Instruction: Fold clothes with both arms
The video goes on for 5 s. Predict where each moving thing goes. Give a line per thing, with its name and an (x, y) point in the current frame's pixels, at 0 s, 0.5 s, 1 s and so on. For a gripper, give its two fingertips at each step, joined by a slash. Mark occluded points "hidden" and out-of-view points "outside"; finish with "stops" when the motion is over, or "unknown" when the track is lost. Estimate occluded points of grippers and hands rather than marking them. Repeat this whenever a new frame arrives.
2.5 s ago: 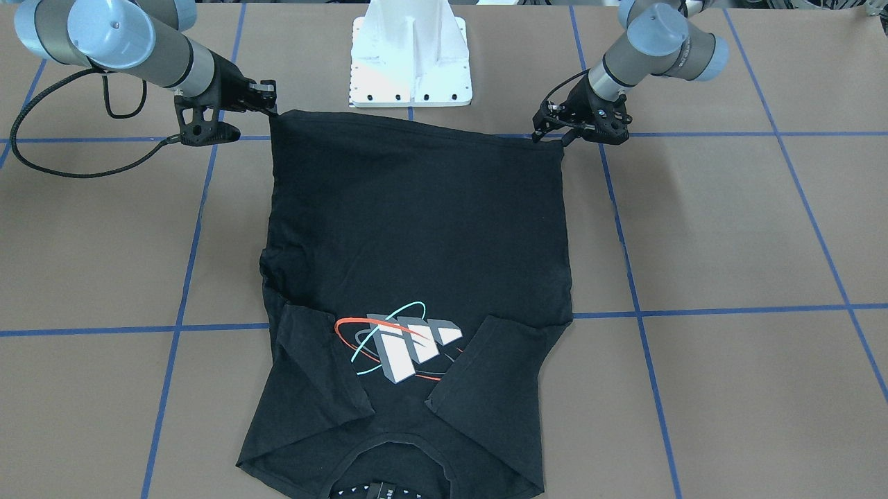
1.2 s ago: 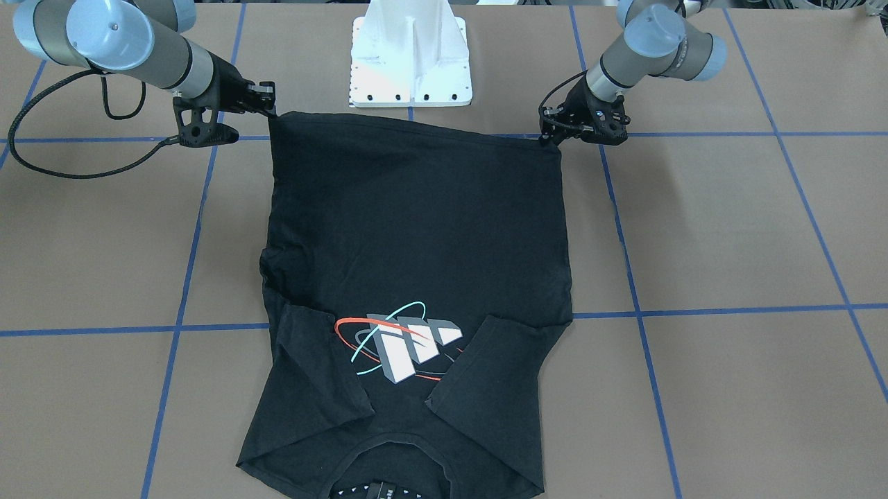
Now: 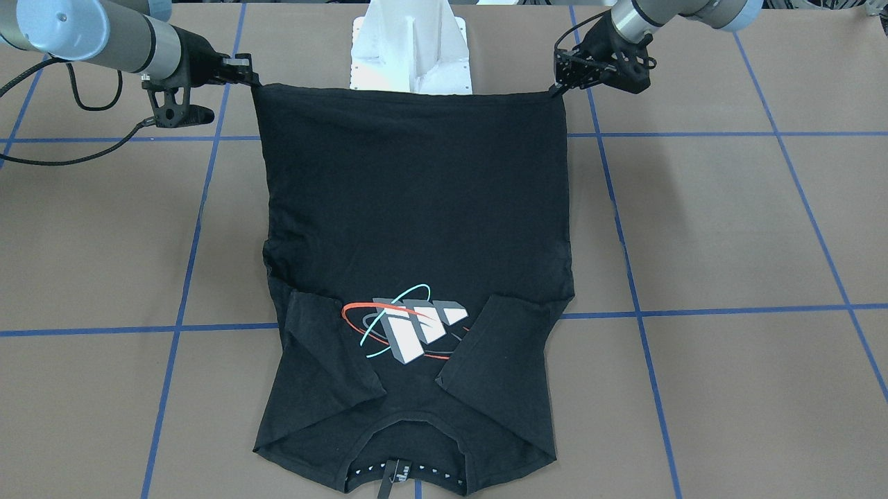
black T-shirt: (413, 284) (415, 249) (416, 217) (417, 224) (418, 236) (420, 271) (422, 282) (423, 293) (422, 299) stops
robot's left gripper: (551, 98)/(550, 97) (545, 54)/(544, 54) (534, 32)/(533, 32) (550, 53)/(549, 53) (576, 88)/(575, 88) (595, 151)/(593, 151) (595, 188)/(594, 188) (593, 224)/(592, 224) (593, 259)/(591, 259) (611, 283)/(610, 284) (599, 297)/(598, 298)
robot's right gripper: (257, 81)/(256, 81) (242, 54)/(241, 54) (237, 45)/(236, 45) (232, 60)/(232, 60) (222, 99)/(221, 99) (199, 161)/(198, 161) (210, 224)/(210, 224) (216, 269)/(216, 269) (224, 301)/(223, 301) (217, 323)/(217, 323) (231, 336)/(230, 336)

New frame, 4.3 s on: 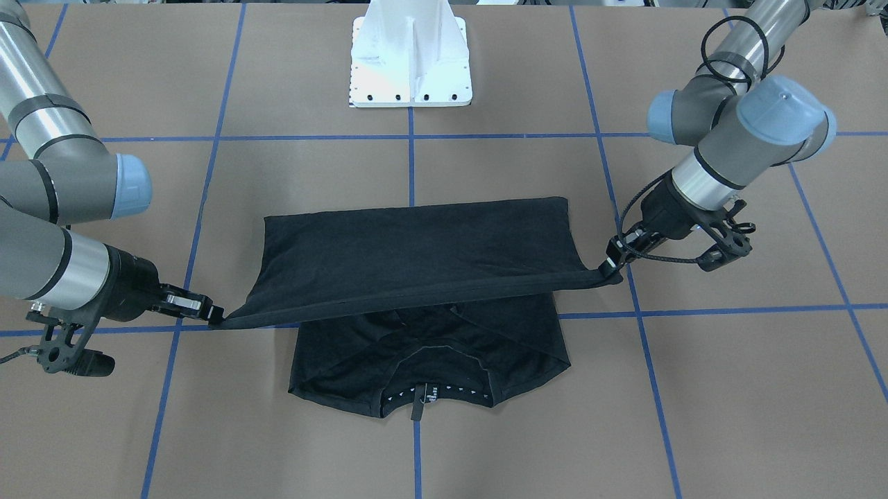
robot's left gripper: (603, 272)/(602, 273) (605, 292)/(604, 293) (600, 300)/(598, 300) (604, 304)/(603, 305) (608, 313)/(607, 314) (607, 315)/(605, 316) (602, 316)/(601, 316) (609, 318)/(596, 324) (630, 314)/(594, 328) (630, 305)/(594, 320) (628, 293)/(590, 306)
robot's right gripper: (220, 315)/(220, 315) (222, 329)/(221, 329) (237, 341)/(237, 341) (239, 345)/(238, 345) (230, 353)/(230, 353) (224, 360)/(223, 360) (236, 361)/(236, 361) (244, 363)/(230, 359) (260, 361)/(213, 350) (276, 317)/(229, 309) (294, 254)/(250, 252)

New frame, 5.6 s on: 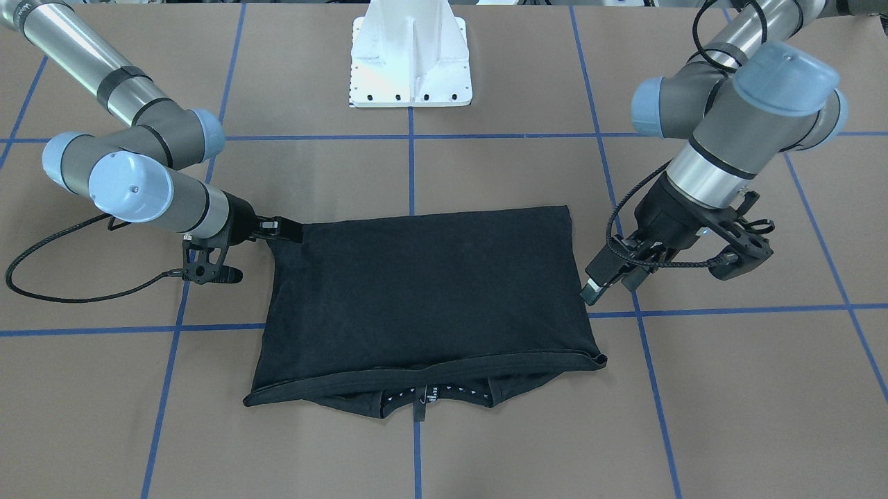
black T-shirt: (425, 308) (425, 308) (424, 306) (413, 279) (402, 253) (395, 213) (393, 190) stops
robot's left gripper: (625, 289)/(587, 301) (625, 289)/(587, 300) (625, 289)/(587, 300) (628, 290)/(590, 301) (631, 289)/(593, 301) (631, 286)/(593, 298) (620, 282)/(582, 293) (582, 264)/(543, 272) (571, 233)/(533, 240) (573, 218)/(537, 227) (562, 206)/(527, 214)
robot's right gripper: (300, 238)/(258, 237) (302, 239)/(260, 237) (298, 241)/(272, 240) (287, 232)/(285, 232) (300, 159)/(298, 159) (335, 75)/(334, 75) (341, 62)/(327, 65) (324, 115)/(283, 121) (313, 149)/(271, 153) stops

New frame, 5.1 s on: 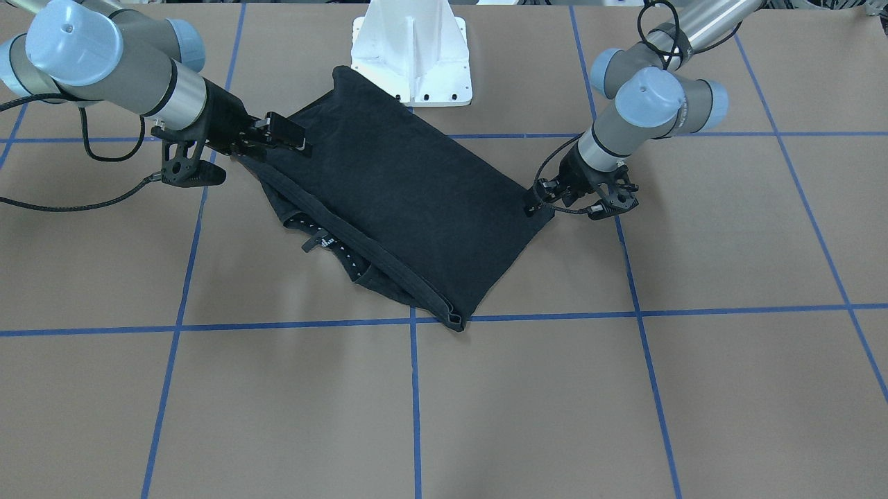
black T-shirt: (395, 195) (395, 195) (400, 199) (406, 203) (411, 211) (412, 241) (413, 272) (419, 283) stops
robot's left gripper: (561, 205)/(526, 213) (557, 205)/(525, 213) (545, 209)/(531, 213) (540, 211)/(540, 212) (556, 234)/(555, 234) (531, 300)/(530, 300) (533, 360)/(532, 361) (522, 394)/(521, 395) (553, 400)/(515, 405) (584, 360)/(532, 365) (596, 339)/(545, 344)
robot's right gripper: (309, 153)/(267, 158) (306, 155)/(263, 160) (305, 156)/(263, 160) (305, 156)/(263, 160) (302, 158)/(260, 162) (298, 161)/(256, 165) (297, 162)/(256, 165) (298, 164)/(256, 168) (313, 171)/(270, 176) (341, 170)/(297, 179) (345, 160)/(300, 171)

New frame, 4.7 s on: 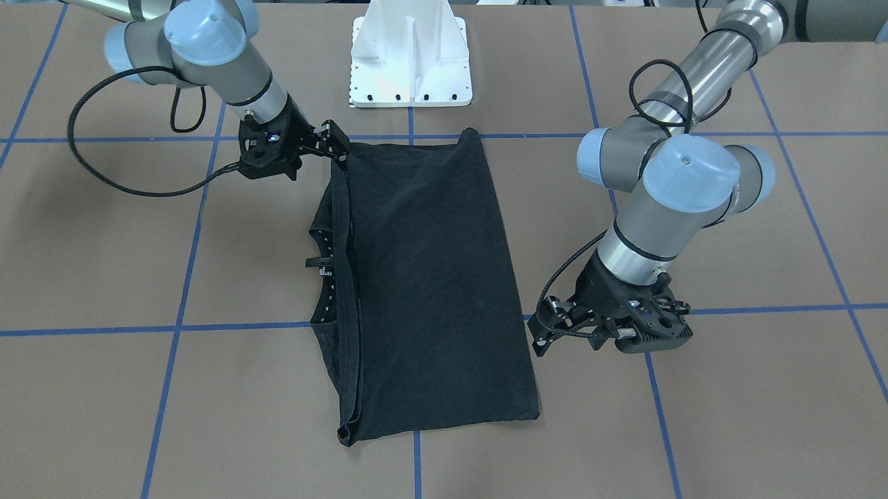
robot's right gripper: (343, 168)/(297, 177) (347, 156)/(304, 167) (347, 154)/(305, 166) (343, 158)/(301, 169) (336, 163)/(294, 173) (314, 171)/(270, 181) (304, 174)/(258, 184) (338, 186)/(292, 198) (350, 194)/(305, 205) (341, 199)/(296, 210) (333, 204)/(288, 215)

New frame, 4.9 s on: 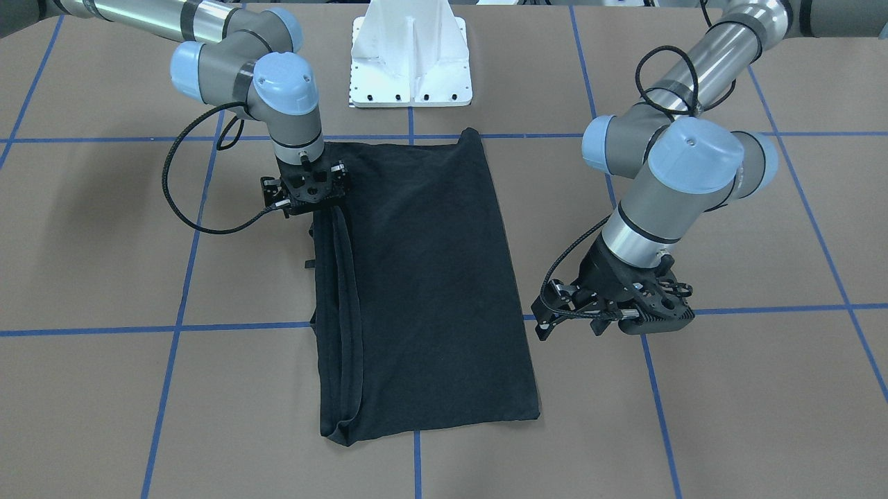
robot's left gripper: (592, 332)/(542, 336) (590, 332)/(540, 336) (591, 332)/(540, 336) (593, 332)/(542, 336) (594, 331)/(544, 336) (593, 331)/(542, 335) (591, 329)/(541, 333) (590, 329)/(539, 332) (590, 329)/(539, 332) (589, 326)/(537, 328) (585, 319)/(532, 319)
robot's right gripper: (334, 203)/(289, 215) (320, 209)/(274, 220) (306, 213)/(258, 225) (326, 218)/(277, 231) (351, 228)/(304, 241) (350, 231)/(303, 244) (340, 236)/(294, 249) (311, 247)/(263, 259) (281, 248)/(230, 261) (302, 248)/(251, 263) (347, 282)/(296, 298)

